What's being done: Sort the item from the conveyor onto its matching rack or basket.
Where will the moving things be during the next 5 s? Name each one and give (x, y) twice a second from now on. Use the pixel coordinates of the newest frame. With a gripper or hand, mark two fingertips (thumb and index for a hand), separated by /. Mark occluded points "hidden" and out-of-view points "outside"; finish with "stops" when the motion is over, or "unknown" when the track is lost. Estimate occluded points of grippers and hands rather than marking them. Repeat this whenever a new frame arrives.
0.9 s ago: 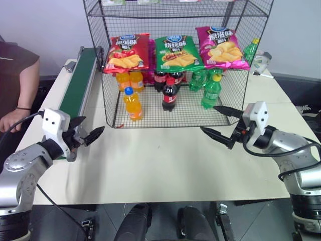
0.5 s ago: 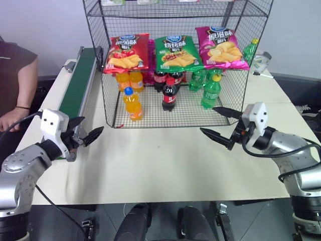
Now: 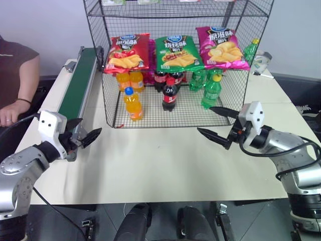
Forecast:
orange soda bottle with blue cap: (133, 104) (133, 104) (133, 104) (104, 90) (71, 53) (75, 47) (77, 52) (73, 61) (69, 71) (64, 83) (58, 96)
left gripper: (83, 118)/(102, 128) (83, 117)/(102, 127) (82, 114)/(102, 123) (81, 116)/(100, 125) (62, 115)/(85, 120) (35, 114)/(62, 113) (29, 113)/(58, 110) (33, 113)/(63, 111) stops
right gripper: (197, 128)/(209, 108) (197, 128)/(210, 107) (196, 127)/(208, 107) (193, 126)/(205, 106) (191, 127)/(202, 107) (191, 126)/(202, 106) (190, 123)/(202, 104) (187, 124)/(199, 104) (178, 130)/(189, 108) (173, 134)/(183, 111) (173, 134)/(183, 111)
human hand: (0, 122)/(3, 127) (67, 93)/(78, 99) (122, 92)/(137, 100) (84, 71)/(98, 68) (54, 38)/(64, 36) (62, 32)/(73, 31) (13, 71)/(17, 74) (5, 108)/(9, 115) (7, 122)/(13, 129) stops

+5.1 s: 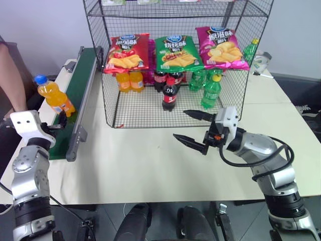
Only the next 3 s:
orange soda bottle with blue cap: (56, 98) (50, 111) (67, 113) (115, 106) (129, 101) (132, 104) (131, 103)
left gripper: (34, 113)/(64, 110) (34, 110)/(60, 107) (54, 106)/(75, 105) (103, 98)/(125, 101) (120, 93)/(135, 94) (119, 92)/(140, 95) (119, 91)/(134, 98)
right gripper: (173, 134)/(183, 111) (172, 135)/(182, 112) (175, 133)/(186, 110) (185, 128)/(197, 106) (187, 126)/(200, 104) stops

